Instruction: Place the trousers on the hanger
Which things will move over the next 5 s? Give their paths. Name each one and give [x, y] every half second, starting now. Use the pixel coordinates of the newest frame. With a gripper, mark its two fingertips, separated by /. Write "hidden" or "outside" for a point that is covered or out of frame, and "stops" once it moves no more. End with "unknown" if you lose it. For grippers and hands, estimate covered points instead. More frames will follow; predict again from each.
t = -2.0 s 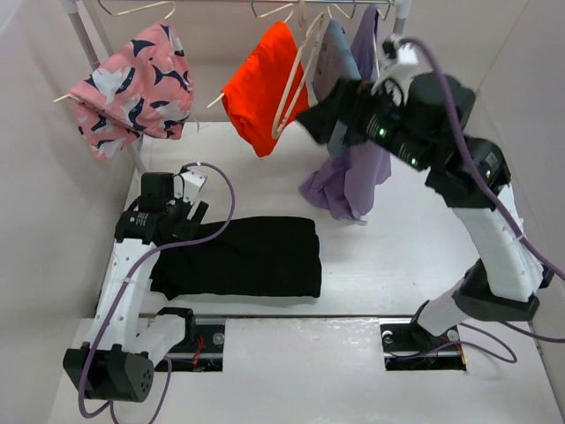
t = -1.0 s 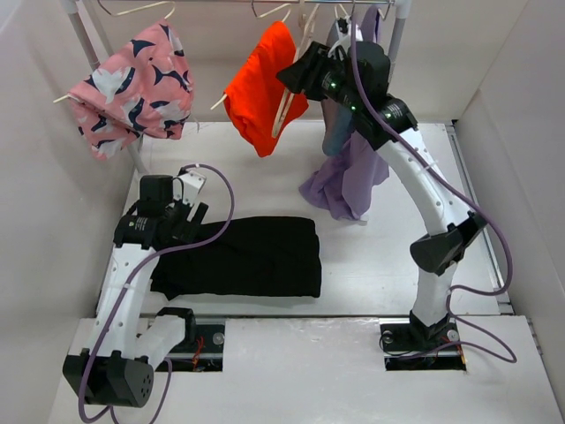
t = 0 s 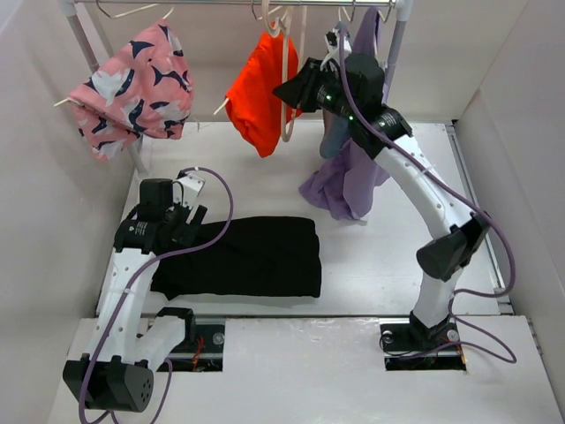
beige plastic hanger: [290, 62] [286, 91] [291, 156] [277, 214] [264, 234] [255, 244] [253, 243] [253, 241] [253, 245] stops
black trousers: [237, 256] [237, 256] [237, 256] [237, 256] [237, 256] [237, 256] [237, 256] [237, 256] [255, 245] [235, 247] [228, 249]
robot's left gripper: [158, 216]/[188, 230] [171, 207]/[200, 223] [185, 192]/[218, 211] [225, 199]/[247, 212] [224, 220]/[231, 220] [215, 226]/[217, 226] [215, 226]/[218, 226] [218, 222]/[221, 222] [221, 224]/[224, 224] [226, 224]/[228, 223] [227, 223]/[230, 222]
robot's right gripper: [274, 90]/[277, 90] [276, 130]/[279, 129] [282, 195]/[286, 194] [271, 253]/[274, 252] [254, 272]/[258, 271] [234, 284]/[253, 277] [285, 251]/[311, 258] [306, 261]/[312, 262] [325, 234]/[325, 234] [261, 236]/[261, 236] [242, 254]/[242, 254]

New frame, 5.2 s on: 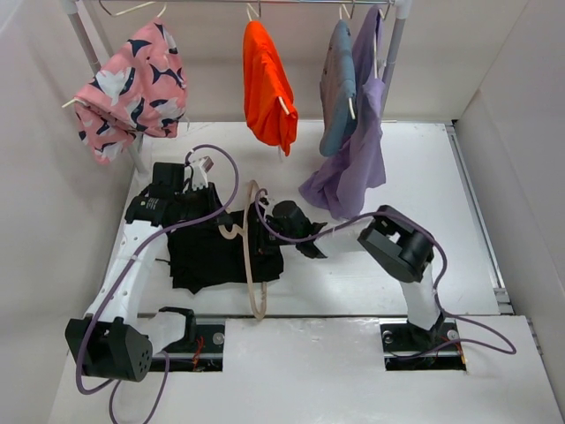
beige plastic hanger: [252, 249] [252, 247] [254, 247] [256, 246] [258, 245] [259, 244] [259, 244] [263, 243] [272, 239] [277, 240] [279, 240]
black trousers: [225, 250] [230, 247] [230, 247] [232, 244] [231, 240] [230, 238] [232, 238] [236, 238] [244, 240] stops
robot's left gripper: [230, 220]/[233, 220] [227, 220]/[230, 220] [231, 218]/[234, 218] [242, 210]/[244, 210] [240, 211]/[243, 211] [246, 211]/[248, 211] [246, 210]/[249, 210] [247, 211]/[250, 211] [227, 192]/[245, 195] [238, 234]/[257, 232] [260, 234]/[263, 234]
robot's right gripper: [239, 253]/[244, 253] [260, 234]/[264, 233] [246, 232]/[246, 232] [253, 234]/[258, 233] [262, 262]/[262, 262] [247, 260]/[253, 260] [260, 250]/[277, 248] [247, 246]/[256, 246] [260, 248]/[263, 248] stops

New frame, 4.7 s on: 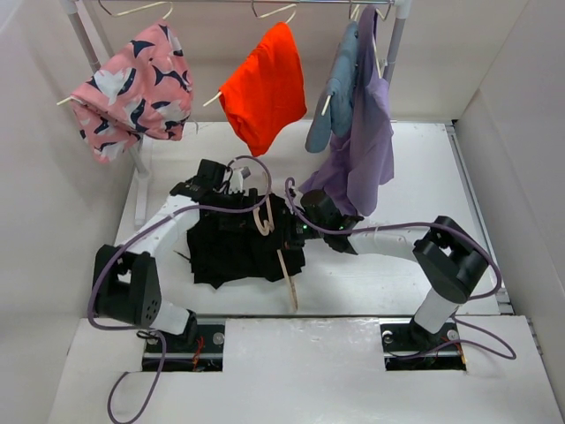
beige plastic hanger: [277, 241] [280, 239] [294, 241] [292, 244] [292, 239] [291, 235] [284, 215] [264, 198] [259, 189] [257, 187] [243, 182]
black trousers: [247, 241] [246, 242] [242, 238] [239, 235] [246, 237] [256, 236] [273, 221] [248, 207] [259, 191] [261, 184] [249, 187]
robot's left gripper: [247, 230]/[266, 229] [255, 232]/[257, 232] [243, 216]/[245, 216] [234, 208]/[236, 209] [204, 242]/[210, 245] [187, 202]/[213, 220] [242, 205]/[251, 242] [274, 219]/[279, 249] [273, 226]/[280, 234] [267, 240]/[270, 242] [250, 222]/[254, 223]
robot's right gripper: [263, 248]/[266, 248] [268, 247]/[271, 247] [283, 241]/[285, 242] [280, 242]/[282, 242] [288, 231]/[290, 232] [279, 230]/[282, 231] [272, 208]/[275, 208] [251, 193]/[254, 194] [246, 185]/[249, 185] [247, 190]/[250, 191] [235, 200]/[260, 199]

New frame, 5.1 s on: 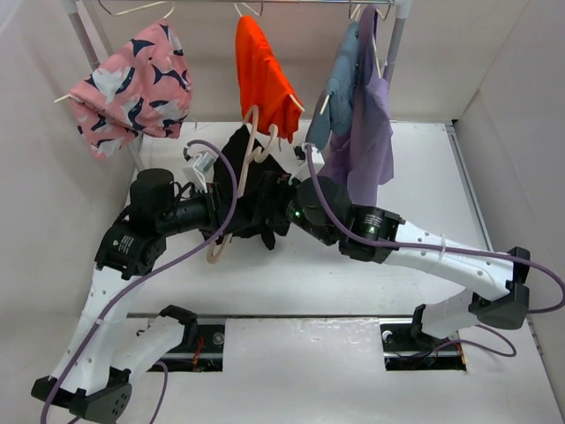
beige plastic hanger: [240, 181] [220, 154] [211, 115] [200, 113] [209, 116] [210, 103] [192, 75] [172, 67] [167, 64] [168, 68] [169, 72]
black trousers: [247, 188] [229, 166] [214, 129] [207, 126] [219, 126] [226, 117] [211, 97] [191, 91] [189, 89] [195, 103] [198, 109]
robot's left gripper: [248, 218]/[252, 219] [241, 188]/[244, 187] [236, 146]/[240, 145] [221, 147]/[226, 146] [232, 154]/[235, 154] [232, 139]/[234, 138] [220, 100]/[220, 97] [190, 81]/[190, 78] [186, 82]/[185, 79] [187, 89]/[185, 76] [175, 105]/[190, 94]
robot's right gripper: [236, 200]/[262, 199] [260, 198]/[286, 194] [280, 195]/[306, 189] [286, 180]/[315, 172] [259, 103]/[296, 105] [258, 90]/[297, 94] [287, 101]/[325, 104] [296, 107]/[334, 111] [296, 117]/[333, 120] [300, 123]/[337, 126] [294, 139]/[331, 138]

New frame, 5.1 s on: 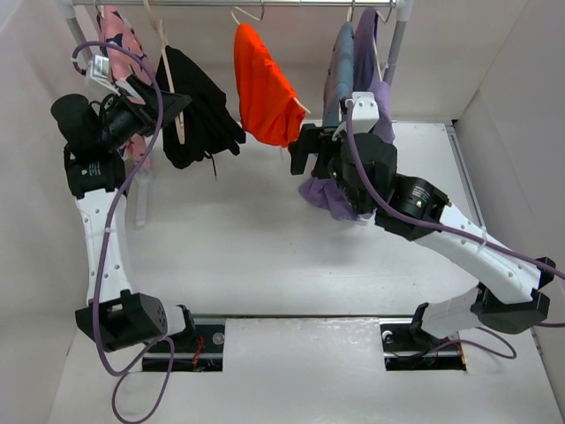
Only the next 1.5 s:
robot's left gripper: [171, 107]/[189, 97] [133, 124]/[172, 122] [132, 174]/[175, 179] [141, 204]/[180, 206]
robot's right gripper: [292, 142]/[330, 140] [286, 158]/[323, 152] [300, 232]/[331, 224] [312, 256]/[341, 250]

